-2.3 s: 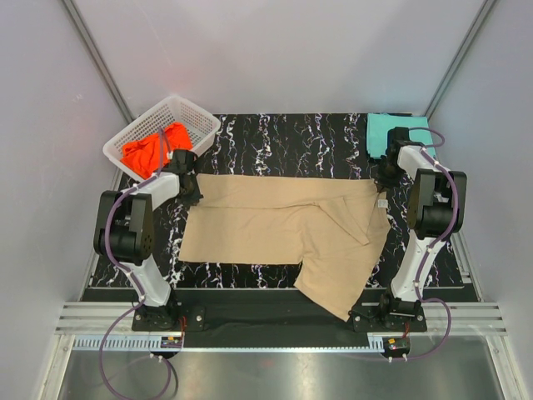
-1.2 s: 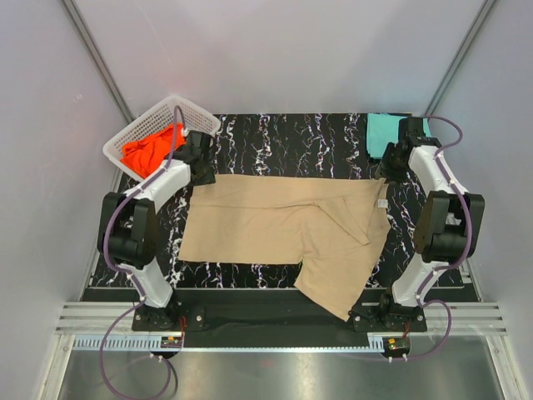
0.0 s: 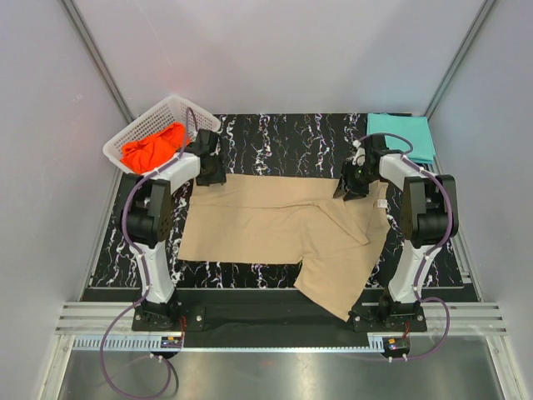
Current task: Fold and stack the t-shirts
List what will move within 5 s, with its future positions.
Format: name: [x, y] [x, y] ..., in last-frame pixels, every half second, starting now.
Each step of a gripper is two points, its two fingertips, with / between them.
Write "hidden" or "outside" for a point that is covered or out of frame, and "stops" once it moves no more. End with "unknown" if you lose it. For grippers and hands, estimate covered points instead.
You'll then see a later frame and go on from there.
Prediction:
robot's left gripper: [209, 184]/[222, 183] [207, 167]/[221, 166] [210, 176]/[224, 175] [226, 190]/[240, 189] [291, 213]/[302, 216] [307, 221]/[317, 223] [312, 222]/[321, 224] [315, 225]/[315, 225] [310, 225]/[311, 225] [289, 209]/[307, 211] [260, 209]/[277, 209]
robot's right gripper: [335, 197]/[344, 199] [333, 200]/[333, 200] [322, 216]/[322, 216] [321, 212]/[326, 213] [339, 220]/[344, 222] [350, 209]/[356, 212] [352, 208]/[358, 210] [353, 207]/[359, 210] [353, 212]/[359, 215] [349, 238]/[353, 242] [347, 216]/[352, 219]

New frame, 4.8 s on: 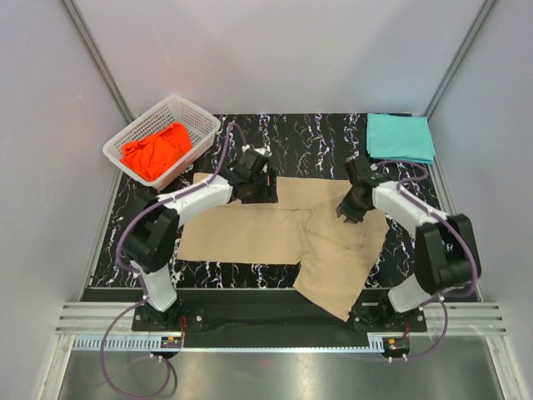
tan t-shirt: [295, 229] [304, 222] [303, 214] [301, 212] stops
robot's left gripper: [260, 202]/[278, 201] [269, 199]/[286, 199] [265, 190]/[283, 190] [258, 186]/[277, 187] [233, 179]/[255, 174] [211, 189]/[232, 180] [198, 200]/[218, 188] [187, 218]/[204, 203] [182, 223]/[197, 207] stops
robot's right gripper: [341, 217]/[346, 221] [363, 208]/[367, 211] [361, 196]/[367, 199] [364, 180]/[371, 185] [352, 256]/[357, 263] [356, 278]/[359, 285] [354, 281]/[358, 290] [357, 283]/[357, 283] [359, 268]/[362, 278] [359, 270]/[362, 280] [355, 258]/[357, 266]

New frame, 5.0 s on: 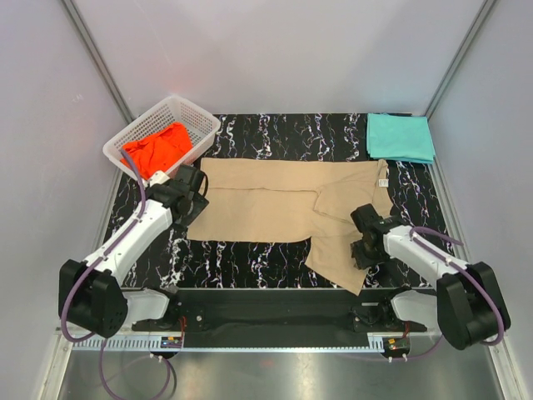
robot's left gripper: [184, 224]/[199, 208] [183, 224]/[197, 208] [182, 225]/[197, 209] [182, 225]/[197, 209] [181, 224]/[196, 208] [179, 224]/[194, 208] [185, 242]/[193, 226] [189, 248]/[193, 236] [192, 244]/[193, 237] [194, 240]/[194, 240] [194, 247]/[194, 247]
robot's right gripper: [354, 257]/[357, 265] [350, 244]/[355, 252] [354, 233]/[360, 242] [353, 269]/[357, 276] [345, 275]/[349, 286] [345, 276]/[345, 276] [349, 253]/[349, 253] [352, 245]/[352, 245] [354, 244]/[354, 244] [363, 242]/[363, 242] [366, 251]/[366, 251]

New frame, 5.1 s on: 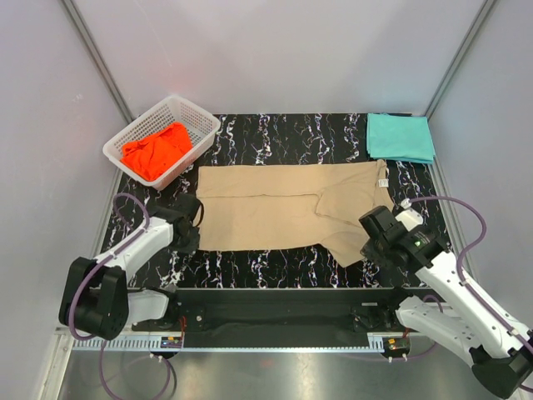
tan t-shirt: [296, 208] [295, 205] [293, 200] [291, 196] [291, 195] stops
robot's left gripper: [196, 248]/[196, 248] [195, 225]/[195, 225] [195, 214]/[195, 214] [192, 210]/[192, 210] [192, 202]/[192, 202] [194, 201]/[194, 201] [196, 202]/[196, 202] [194, 198]/[194, 198] [195, 200]/[195, 200] [197, 197]/[197, 197] [196, 195]/[197, 195]
robot's right gripper: [367, 254]/[367, 254] [360, 230]/[360, 230] [363, 198]/[363, 198] [352, 181]/[352, 181] [359, 179]/[359, 179] [363, 176]/[363, 176] stops

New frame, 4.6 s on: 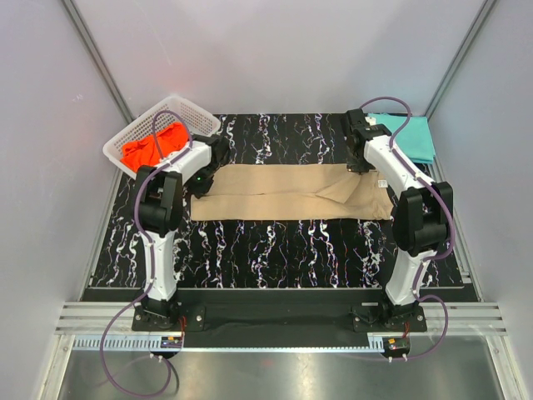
robot's left gripper: [197, 197]/[197, 197] [194, 197]/[197, 192] [193, 186]/[200, 176] [201, 197]/[208, 188] [201, 207]/[208, 198] [200, 204]/[208, 195] [213, 195]/[236, 189] [220, 199]/[241, 203] stops
robot's right gripper: [362, 173]/[362, 173] [362, 173]/[362, 173] [361, 176]/[361, 176] [356, 172]/[356, 172] [349, 171]/[349, 171] [337, 156]/[349, 156] [335, 199]/[346, 203] [334, 197]/[345, 203] [336, 195]/[345, 200] [341, 197]/[341, 197] [335, 172]/[335, 172]

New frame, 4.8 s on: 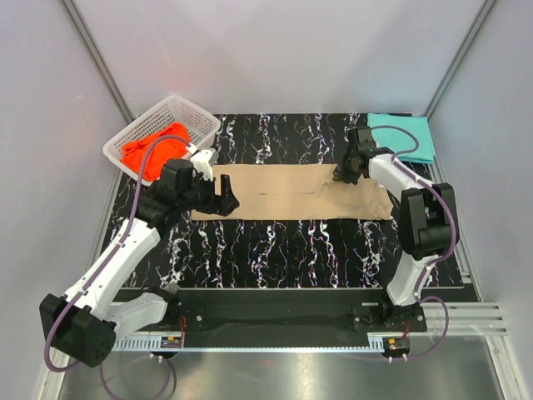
robot's left gripper: [216, 198]/[238, 203] [215, 198]/[237, 203] [219, 204]/[242, 205] [224, 217]/[246, 212] [214, 220]/[237, 213] [212, 216]/[235, 209] [208, 217]/[231, 211] [204, 217]/[227, 210] [206, 218]/[229, 212] stops
robot's right gripper: [336, 179]/[336, 179] [328, 173]/[329, 173] [324, 169]/[334, 173] [355, 191]/[364, 197] [396, 204]/[404, 214] [388, 212]/[393, 222] [391, 219]/[391, 220] [395, 221]/[395, 221] [394, 219]/[398, 225] [389, 212]/[391, 220] [384, 214]/[385, 222]

